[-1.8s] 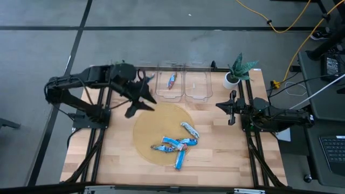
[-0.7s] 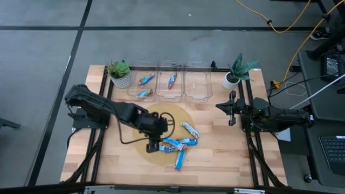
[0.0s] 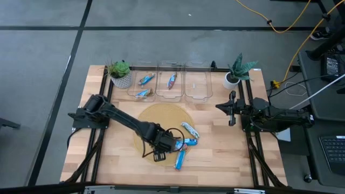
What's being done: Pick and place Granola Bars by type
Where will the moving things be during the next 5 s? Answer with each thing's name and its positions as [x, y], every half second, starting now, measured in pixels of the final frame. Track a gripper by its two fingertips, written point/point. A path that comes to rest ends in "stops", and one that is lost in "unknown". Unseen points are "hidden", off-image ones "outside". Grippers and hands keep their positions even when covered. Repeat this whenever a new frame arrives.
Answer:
blue and brown granola bar: hidden hidden hidden hidden [169, 113] [167, 102] [170, 91] [174, 85] [177, 81] [179, 82] [180, 83]
robot's left gripper: [160, 142]/[161, 149] [160, 143]/[162, 152] [160, 143]/[162, 151] [159, 150]/[160, 151] [164, 133]/[164, 133] [163, 100]/[164, 100] [166, 92]/[167, 92] [172, 85]/[172, 86] [174, 82]/[174, 82] [176, 83]/[176, 83] [177, 83]/[177, 84]
robot's right gripper: [216, 106]/[216, 106] [215, 108]/[215, 107] [215, 108]/[215, 107] [215, 108]/[215, 107] [216, 107]/[216, 107] [217, 105]/[217, 105] [221, 101]/[221, 97] [220, 92]/[221, 83] [204, 90]/[206, 77] [189, 89]/[190, 75] [181, 92]/[180, 78]

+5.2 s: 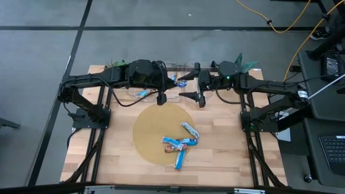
blue and brown granola bar: [181, 84] [181, 84] [182, 83] [188, 79] [198, 69] [205, 59] [202, 68] [198, 76] [200, 84] stops
robot's left gripper: [178, 84]/[178, 84] [178, 84]/[178, 84] [177, 84]/[178, 87] [172, 85]/[173, 93] [172, 88]/[173, 95] [172, 90]/[173, 97] [172, 90]/[173, 97] [172, 90]/[173, 97] [172, 90]/[173, 97] [171, 90]/[173, 97] [169, 92]/[170, 98]
robot's right gripper: [179, 93]/[178, 80] [179, 89]/[178, 84] [179, 87]/[179, 85] [188, 80]/[187, 78] [197, 70]/[197, 69] [202, 60]/[203, 59] [199, 70]/[199, 69] [195, 78]/[196, 77] [195, 83]/[196, 83] [195, 85]/[196, 82] [194, 80]/[198, 76]

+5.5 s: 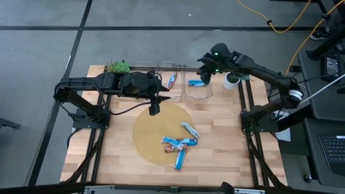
light blue granola bar: [173, 143] [173, 143] [173, 143] [173, 143] [173, 143] [173, 143] [173, 143] [173, 143] [173, 144] [177, 145] [180, 140]
robot's left gripper: [169, 91]/[170, 97] [169, 91]/[170, 97] [166, 93]/[167, 99] [164, 113]/[164, 118] [168, 131]/[168, 135] [171, 138]/[171, 143] [171, 137]/[171, 144] [168, 138]/[168, 145] [166, 142]/[166, 144] [171, 144]/[171, 145] [173, 140]/[173, 141]
robot's right gripper: [197, 74]/[199, 70] [209, 75]/[210, 70] [225, 88]/[225, 81] [217, 104]/[216, 97] [216, 104]/[215, 97] [217, 107]/[215, 100] stops

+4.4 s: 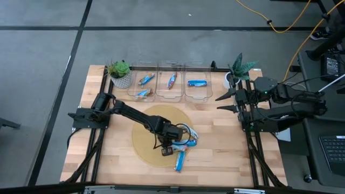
light blue granola bar: [176, 145] [180, 144] [181, 125] [179, 113] [174, 94] [167, 78] [165, 71] [169, 68] [173, 69] [172, 72] [172, 76]
robot's left gripper: [169, 144]/[169, 145] [174, 143]/[174, 144] [176, 125]/[176, 126] [175, 113]/[176, 113] [171, 94]/[172, 95] [165, 80]/[165, 80] [160, 70]/[160, 71] [165, 67]/[165, 67] [168, 69]/[168, 70] [169, 73]/[169, 73] [169, 76]/[169, 77]

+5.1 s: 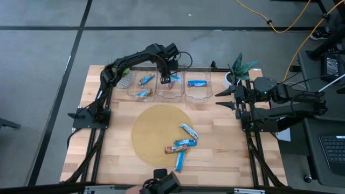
light blue granola bar: [172, 77] [172, 82] [171, 89] [170, 92] [170, 92] [169, 92] [169, 92] hidden hidden [169, 92] [169, 92]
robot's left gripper: [169, 77]/[169, 77] [168, 81]/[168, 81] [167, 86]/[167, 87] [167, 86]/[167, 89] [174, 80]/[175, 84] [182, 75]/[182, 79] [187, 77]/[187, 82] [190, 94]/[188, 100] [189, 114]/[187, 120] [186, 126]/[184, 132] [180, 129]/[181, 136]

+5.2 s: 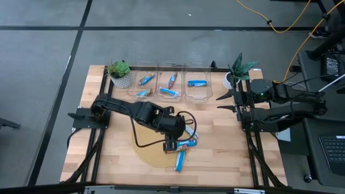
robot's left gripper: [177, 129]/[178, 136] [173, 137]/[173, 143] [175, 140]/[175, 146] [179, 143]/[178, 149] [177, 148]/[176, 153] [180, 147]/[179, 153] [180, 149]/[179, 152] [176, 149]/[176, 149] [180, 139]/[180, 140] [180, 120]/[180, 120] [178, 98]/[178, 98]

